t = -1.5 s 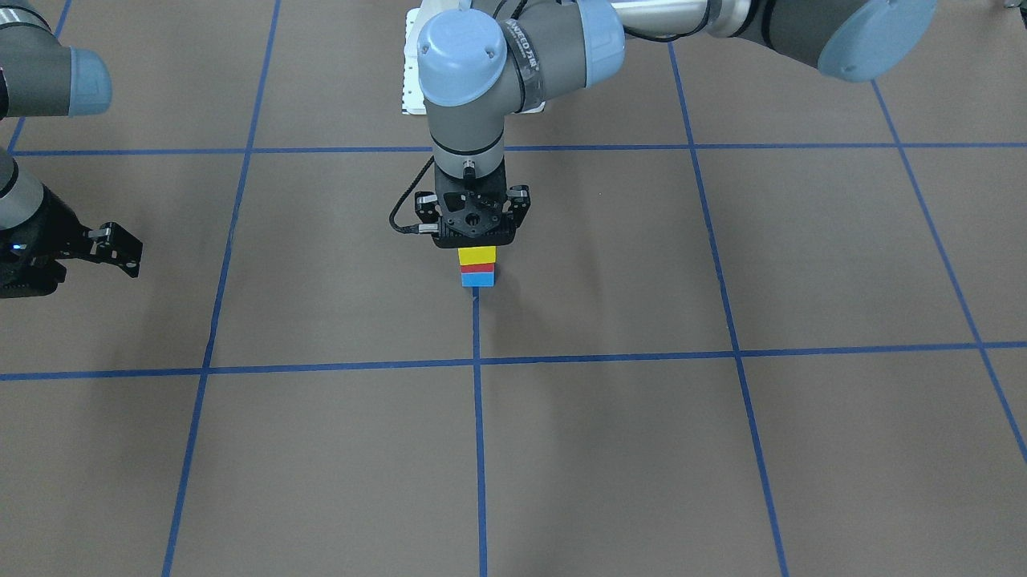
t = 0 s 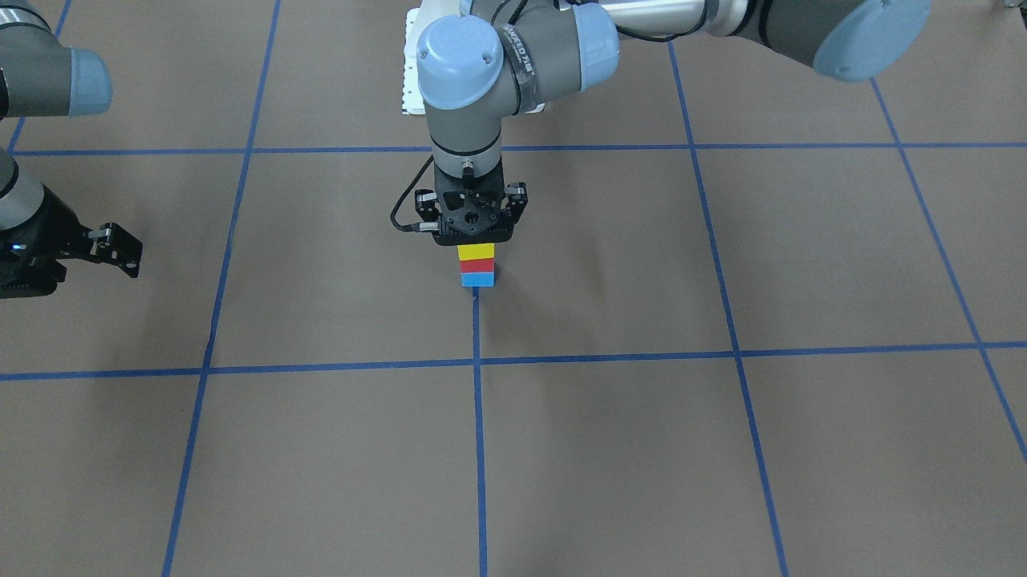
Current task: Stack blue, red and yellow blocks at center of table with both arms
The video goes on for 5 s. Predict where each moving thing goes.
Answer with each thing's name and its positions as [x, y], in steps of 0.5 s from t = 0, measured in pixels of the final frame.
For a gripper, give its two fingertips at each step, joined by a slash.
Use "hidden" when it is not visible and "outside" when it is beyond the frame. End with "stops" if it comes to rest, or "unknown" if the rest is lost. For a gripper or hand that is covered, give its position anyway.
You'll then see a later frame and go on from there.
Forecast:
robot's left gripper: [491, 238]/[457, 240] [492, 239]/[457, 241] [494, 240]/[459, 242] [505, 236]/[446, 238] [508, 220]/[446, 222] [630, 196]/[566, 191] [865, 225]/[798, 213] [1003, 234]/[938, 223] outside/[983, 215] outside/[1000, 207] outside/[1004, 192]
robot's right gripper: [136, 268]/[68, 272] [136, 268]/[68, 272] [137, 268]/[69, 272] [138, 269]/[70, 273] [136, 268]/[68, 272] [82, 262]/[14, 266] [1, 251]/outside outside outside stops

